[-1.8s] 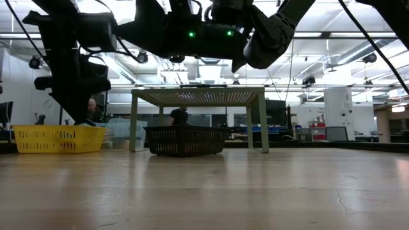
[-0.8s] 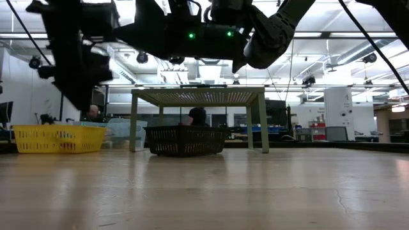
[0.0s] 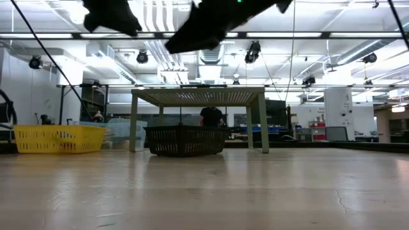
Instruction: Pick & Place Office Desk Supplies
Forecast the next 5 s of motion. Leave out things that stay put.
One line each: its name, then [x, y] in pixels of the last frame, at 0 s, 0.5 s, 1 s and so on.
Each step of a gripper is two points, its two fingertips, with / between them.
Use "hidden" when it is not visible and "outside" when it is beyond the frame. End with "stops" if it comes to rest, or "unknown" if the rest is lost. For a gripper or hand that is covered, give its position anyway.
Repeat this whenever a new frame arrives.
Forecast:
robot's left gripper: [138, 36]/[142, 31] outside outside outside stops
robot's right gripper: [165, 49]/[168, 53] [197, 45]/[198, 48] [245, 9]/[245, 15] outside/[257, 2] outside/[256, 5] outside/[256, 5] outside/[256, 5] [257, 34]/[255, 37] [241, 96]/[240, 95] [221, 109]/[218, 105] [219, 120]/[212, 114]

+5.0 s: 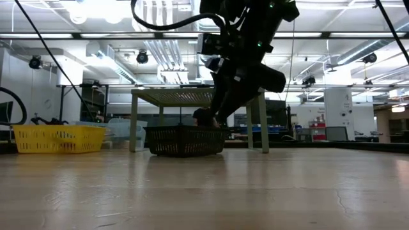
black plastic basket: [187, 141] [187, 141] [188, 141] [190, 141] [191, 140] [194, 140] [196, 140] [210, 119] [224, 68] [228, 35] [227, 34]
robot's right gripper: [219, 120]/[212, 114] [212, 128]/[204, 121] [213, 150]/[206, 143] [211, 147]/[207, 143] [209, 137]/[204, 133] [208, 137]/[207, 137] [208, 137]/[208, 136] [223, 113]/[223, 113] [254, 71]/[253, 71] [246, 18]/[246, 18] [244, 34]/[244, 33]

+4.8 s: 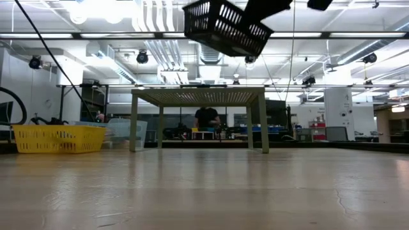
black plastic basket: [226, 28] [228, 44] [231, 57] [234, 61] [238, 65] [238, 68] [234, 71] [230, 73] [232, 72] [235, 69] [238, 67]
robot's right gripper: [243, 24]/[242, 24] [253, 52]/[252, 51] [250, 52]/[249, 52] [232, 40]/[232, 40] [231, 41]/[231, 42] [225, 55]/[226, 56] [227, 58]/[227, 58] [249, 69]/[249, 69] [255, 71]/[254, 71] [255, 68]/[254, 68] [256, 68]/[255, 68]

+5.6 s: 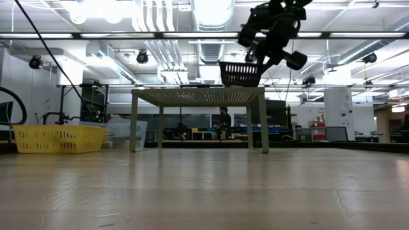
black plastic basket: [241, 74] [235, 75] [231, 76] [238, 76] stops
robot's right gripper: [257, 76]/[257, 75] [253, 81]/[252, 80] [250, 80]/[250, 80] [257, 81]/[256, 81] [259, 78]/[253, 76] [260, 67]/[254, 64] [252, 44]/[245, 41] [219, 6]/[215, 10] [204, 12]/[198, 18] [179, 23]/[177, 28] [237, 6]/[233, 10]

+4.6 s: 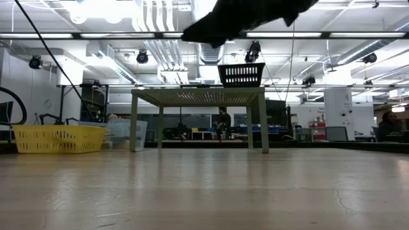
robot's left gripper: outside outside outside outside outside outside outside outside [106, 47]/[114, 38] [96, 87]/[107, 83] [88, 110]/[99, 111]
robot's right gripper: [182, 31]/[181, 35] [251, 7]/[247, 11] [297, 31]/[290, 35] [306, 44]/[300, 47] stops

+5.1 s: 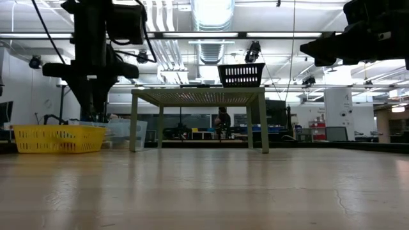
yellow plastic basket: [59, 139] [59, 139] [59, 139] [63, 137] [67, 136] [70, 135] [75, 130] [67, 128] [59, 124] [69, 102] [74, 88]
robot's left gripper: [88, 112]/[99, 112] [89, 123]/[99, 125] [85, 133]/[94, 135] [89, 134]/[90, 134] [89, 136]/[90, 136] [99, 127]/[100, 127] [98, 117]/[99, 116] [85, 113]/[86, 113] [74, 113]/[75, 113] [77, 93]/[78, 93] [85, 74]/[86, 74]

